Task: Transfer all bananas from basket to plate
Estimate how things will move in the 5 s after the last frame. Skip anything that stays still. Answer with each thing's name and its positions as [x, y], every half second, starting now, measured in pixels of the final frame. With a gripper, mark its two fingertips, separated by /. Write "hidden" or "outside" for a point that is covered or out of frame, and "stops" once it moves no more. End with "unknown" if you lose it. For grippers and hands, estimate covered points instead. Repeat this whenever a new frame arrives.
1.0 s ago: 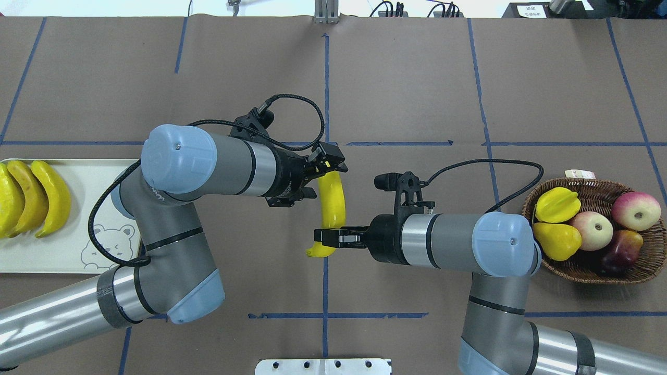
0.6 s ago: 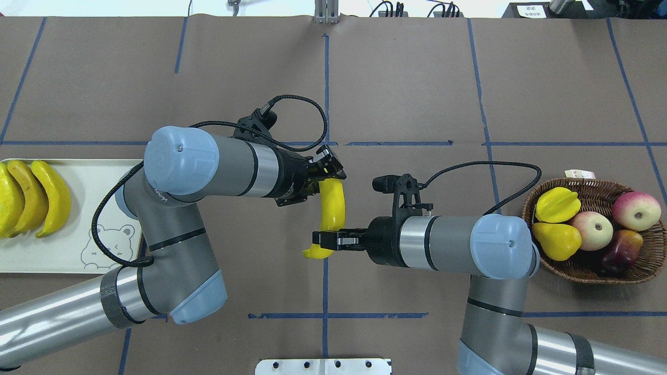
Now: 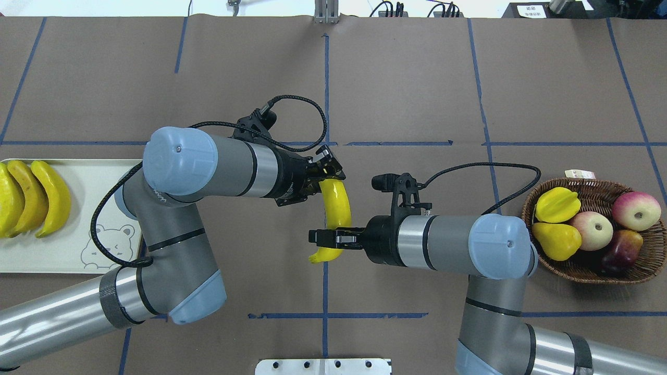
yellow banana: [335, 220] [335, 220] [327, 217] [282, 194] [221, 195] [158, 199] [108, 200] [86, 193] [73, 194] [79, 196] [85, 196]
robot's left gripper: [328, 188]/[343, 175] [328, 187]/[341, 175] [314, 183]/[327, 172] [261, 160]/[273, 148] [193, 147]/[207, 136] [144, 161]/[162, 153] [109, 170]/[128, 164] [81, 164]/[100, 157] [64, 171]/[80, 162] [67, 176]/[81, 165] [52, 177]/[80, 156]
robot's right gripper: [311, 236]/[328, 236] [308, 231]/[341, 232] [315, 226]/[349, 227] [340, 205]/[375, 209] [379, 189]/[417, 196] [430, 188]/[475, 187] [505, 180]/[549, 165] [588, 175]/[626, 153] [623, 174]/[659, 151] stops

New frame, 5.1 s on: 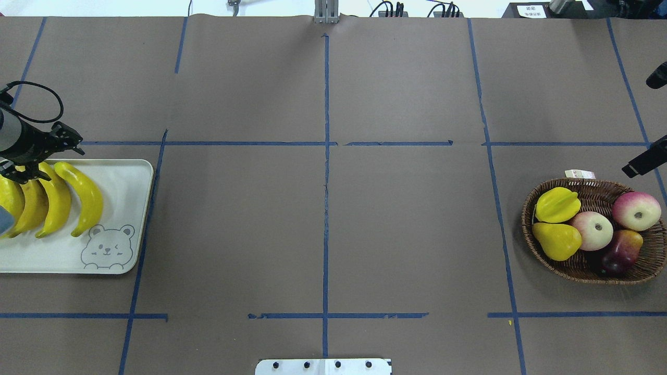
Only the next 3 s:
robot's left gripper: [49, 176]/[79, 154] outside/[31, 138] outside outside outside outside outside
robot's right gripper: [630, 172]/[665, 149] outside outside outside outside outside outside

